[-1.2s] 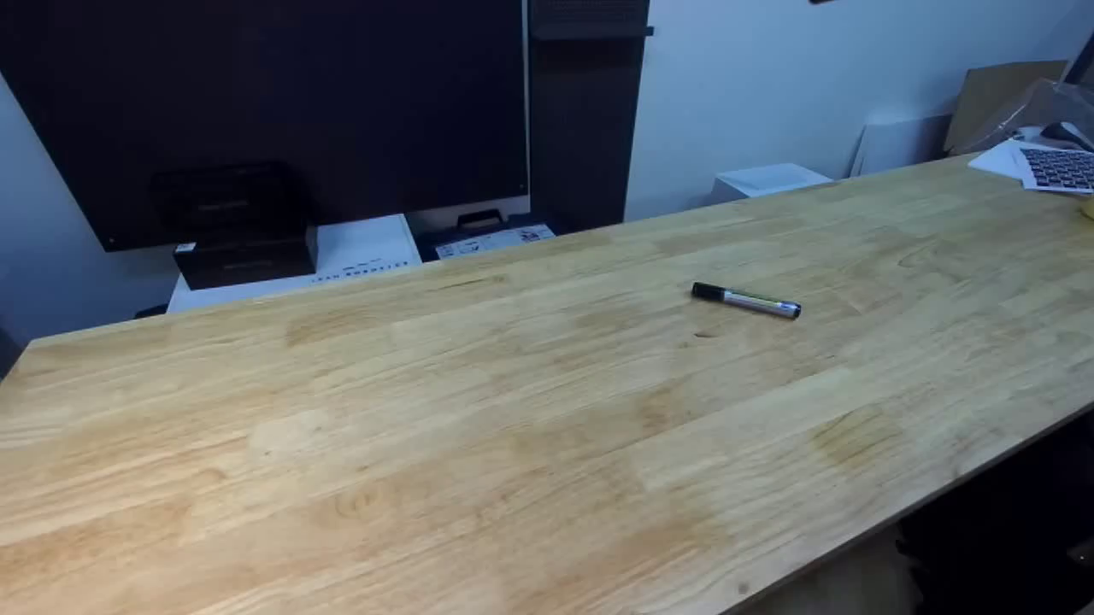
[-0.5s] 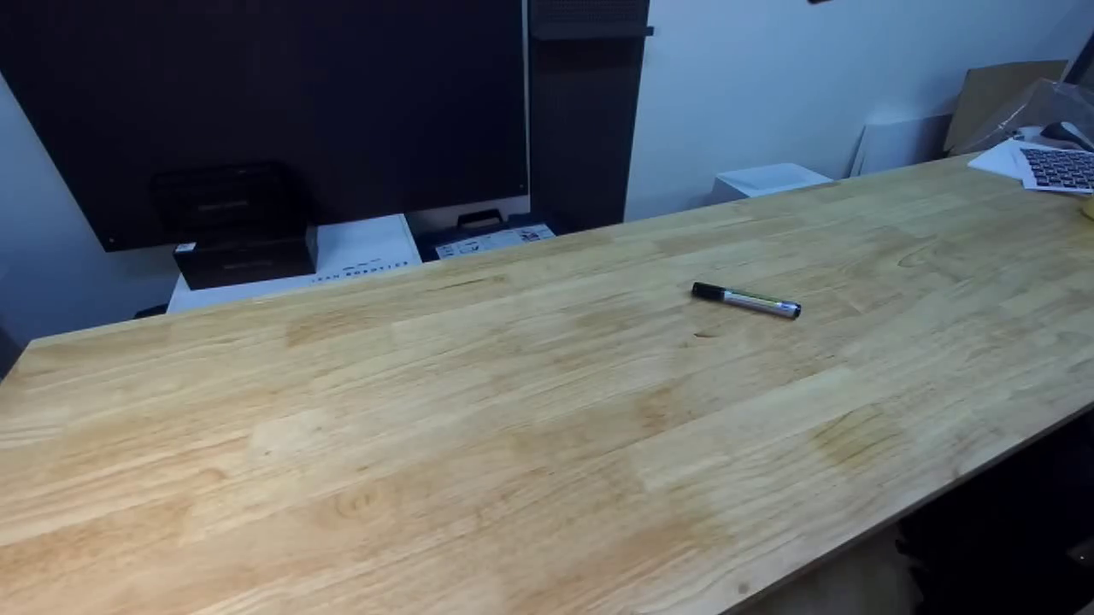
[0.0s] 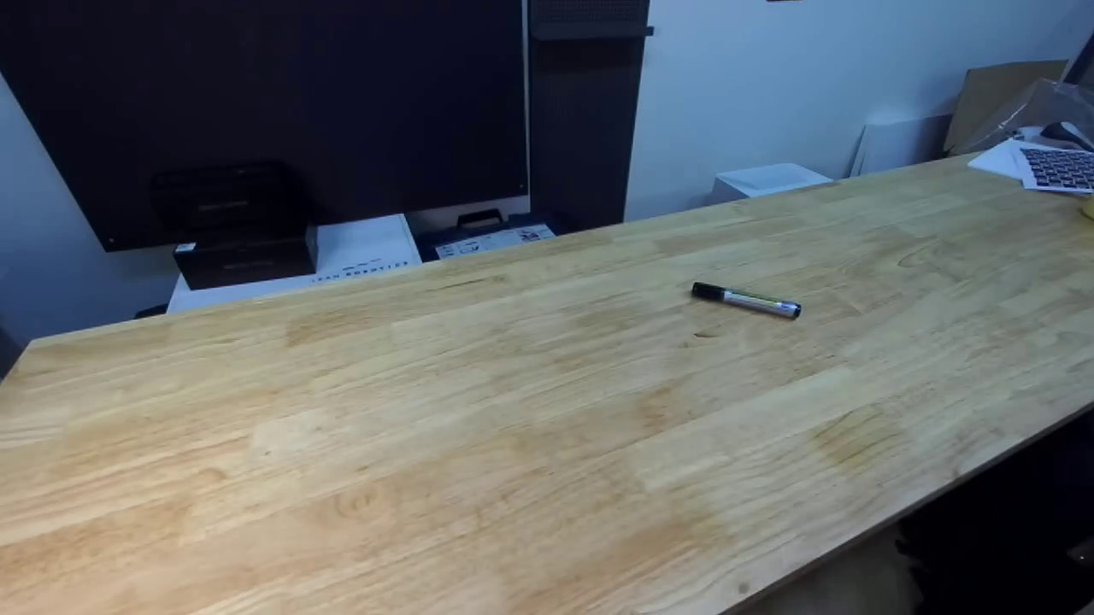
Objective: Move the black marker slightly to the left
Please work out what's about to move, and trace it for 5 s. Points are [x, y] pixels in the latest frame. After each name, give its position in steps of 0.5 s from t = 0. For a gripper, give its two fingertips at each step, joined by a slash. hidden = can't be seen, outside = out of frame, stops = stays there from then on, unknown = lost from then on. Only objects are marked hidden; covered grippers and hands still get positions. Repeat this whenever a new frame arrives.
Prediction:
gripper: outside [835, 16]/[760, 34] [797, 83]/[748, 93] [829, 77]/[798, 114] [843, 154]/[825, 194] [825, 167]/[808, 206] [754, 243]/[738, 284] [758, 276]/[742, 316] [765, 286]/[753, 311] [753, 289]/[749, 297] [738, 298]/[733, 305]

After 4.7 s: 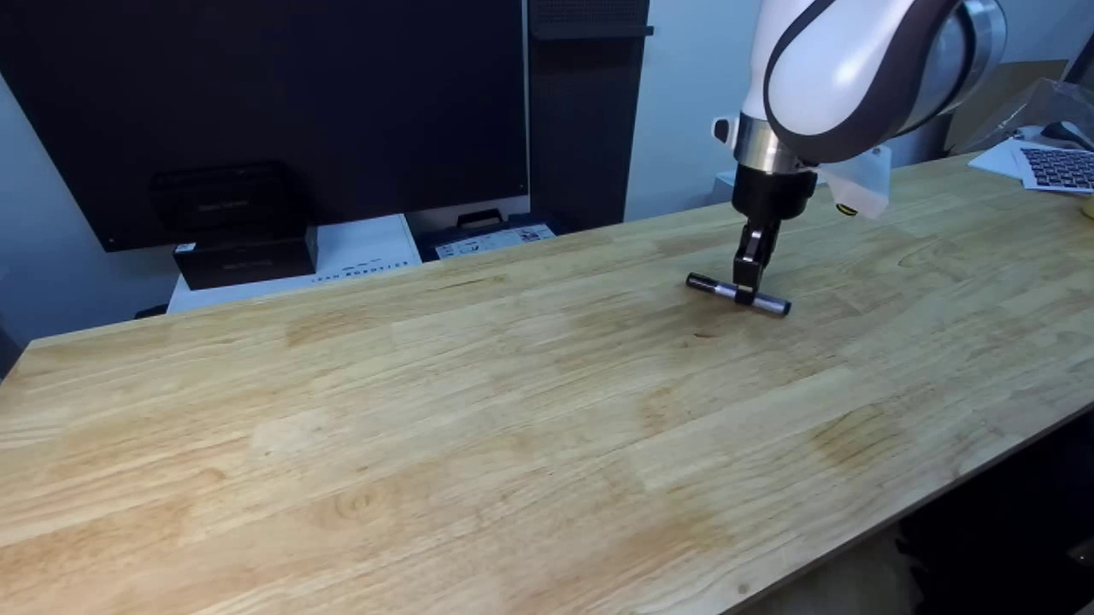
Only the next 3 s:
black marker: [738, 294] [720, 291] [707, 290] [697, 310] [683, 312] stops
gripper: [747, 293]/[743, 301] [729, 290]/[721, 296] [716, 294]/[703, 296] [707, 314]/[690, 313] [718, 310]/[665, 302] [722, 279]/[650, 269] [735, 264]/[660, 258]

